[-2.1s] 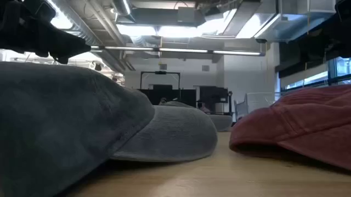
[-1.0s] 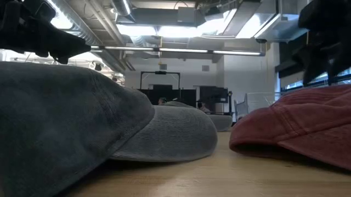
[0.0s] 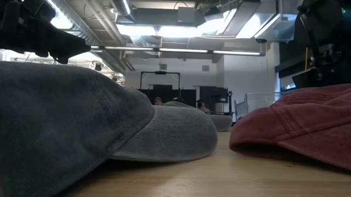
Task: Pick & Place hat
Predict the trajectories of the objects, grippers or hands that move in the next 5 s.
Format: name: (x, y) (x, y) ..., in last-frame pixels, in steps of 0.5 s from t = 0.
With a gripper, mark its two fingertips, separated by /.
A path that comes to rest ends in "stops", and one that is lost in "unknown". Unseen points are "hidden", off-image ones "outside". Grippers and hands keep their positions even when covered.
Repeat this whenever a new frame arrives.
gray baseball cap: hidden hidden (314, 89) (265, 36) (267, 48) (256, 76) (259, 87) (252, 92) (250, 99) (253, 100) (253, 100)
red baseball cap: (302, 126) (298, 127) (294, 128) (290, 128) stops
robot's left gripper: (91, 49)/(86, 43) (91, 49)/(86, 44) (91, 49)/(86, 44) (91, 48)/(86, 44) (91, 48)/(86, 44) (91, 48)/(86, 44) (91, 48)/(86, 44) (91, 49)/(86, 45) (91, 49)/(86, 45) (91, 48)/(86, 42) (94, 34)/(90, 25)
robot's right gripper: outside/(350, 142) outside (306, 68)/(305, 68) outside (268, 25)/(269, 25) (253, 58)/(254, 58) (262, 64)/(262, 63) (247, 72)/(248, 72) (248, 82)/(250, 79) (250, 66)/(258, 62) (238, 56)/(233, 59)

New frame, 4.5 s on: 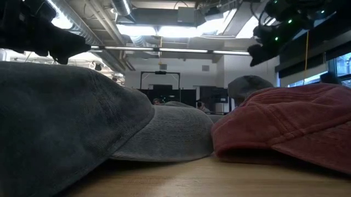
red baseball cap: (290, 128) (290, 128) (290, 128) (290, 128) (290, 128) (290, 128) (292, 127) (233, 88) (185, 65) (183, 60) (175, 53)
robot's left gripper: (91, 48)/(86, 42) (94, 34)/(90, 25) (100, 40)/(98, 32) (100, 44)/(97, 35) (100, 45)/(97, 34) (100, 45)/(97, 34) (99, 44)/(95, 32) (119, 14)/(115, 0) (165, 12)/(167, 1) (171, 20)/(174, 12) (175, 11)/(175, 11)
robot's right gripper: (250, 66)/(258, 62) (238, 56)/(233, 59) (239, 57)/(233, 61) (238, 63)/(233, 67) (259, 51)/(247, 64) (262, 93)/(248, 104) (266, 102)/(263, 104) (221, 41)/(221, 41) (197, 14)/(197, 14) (194, 8)/(194, 8) (192, 4)/(192, 5)

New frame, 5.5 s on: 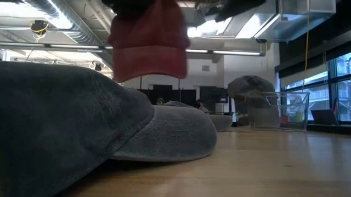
red baseball cap: (150, 40) (129, 43) (129, 66) (131, 79) (126, 84) (126, 88) (127, 93) (128, 97) stops
robot's left gripper: (151, 7)/(151, 7) (133, 13)/(133, 13) (134, 51)/(134, 51) (140, 61)/(140, 62) (132, 64)/(132, 65) (127, 70)/(128, 71) (126, 70)/(127, 75) (120, 55)/(122, 61) (130, 39)/(131, 33) (137, 45)/(140, 36) (137, 36)/(137, 27)
robot's right gripper: (221, 20)/(216, 22) (233, 33)/(228, 35) (231, 37)/(227, 38) (231, 36)/(227, 38) (231, 37)/(227, 38) (231, 37)/(227, 38) (231, 37)/(227, 38) (230, 36)/(227, 38) (229, 38)/(226, 39) (216, 59)/(220, 63) (203, 66)/(207, 69)

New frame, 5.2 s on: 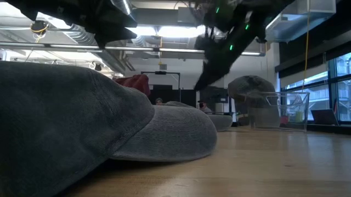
gray baseball cap: (191, 117) (191, 117) (194, 119) (200, 93) (206, 67) (208, 53) (203, 48) (191, 59) (175, 58) (162, 49) (157, 46)
robot's left gripper: (137, 36)/(137, 26) (137, 36)/(138, 27) (137, 38)/(138, 28) (138, 37)/(139, 24) (149, 48)/(154, 36) (164, 41)/(167, 26) (167, 37)/(170, 24) (169, 23)/(169, 23) (174, 6)/(173, 5) outside outside
robot's right gripper: (196, 89)/(197, 89) (190, 119)/(191, 116) (192, 122)/(192, 122) (194, 92)/(194, 92) (208, 47)/(208, 47) (207, 36)/(207, 36) (200, 32)/(200, 32) (197, 36)/(197, 36) (211, 22)/(211, 25) (207, 0)/(198, 9) outside

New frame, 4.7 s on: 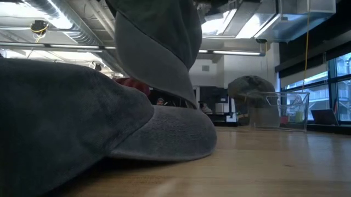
gray baseball cap: (158, 47) (161, 47) (169, 51) (174, 53) (179, 52) (220, 52) (249, 62) (258, 76) (257, 88) (259, 93) (261, 94)
robot's left gripper: outside outside outside outside outside outside (165, 3)/outside (166, 7)/outside (167, 11)/(162, 3) (165, 17)/(161, 10) (161, 22)/(157, 14)
robot's right gripper: outside outside/(172, 2) outside outside outside (229, 8)/(229, 8) (245, 35)/(245, 35) (248, 55)/(248, 55) (252, 68)/(251, 66) (257, 65)/(257, 59) (261, 70)/(259, 65)

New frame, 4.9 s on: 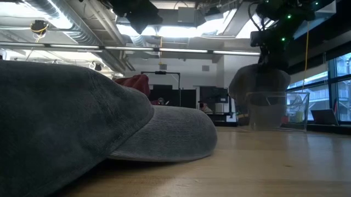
gray baseball cap: (90, 125) (90, 125) (90, 125) (90, 125) (90, 125) (90, 125) (90, 125) (90, 125) (100, 125) (122, 124) (122, 124)
red baseball cap: hidden hidden hidden hidden hidden hidden hidden hidden hidden (19, 68) (91, 43)
robot's left gripper: (161, 22)/(157, 14) (158, 26)/(154, 18) (157, 27)/(153, 19) (114, 39)/(113, 27) outside outside outside outside outside outside outside
robot's right gripper: (259, 71)/(258, 66) (263, 74)/(261, 69) (263, 53)/(263, 50) (240, 43)/(236, 44) (222, 54)/(220, 55) (221, 60)/(218, 60) stops

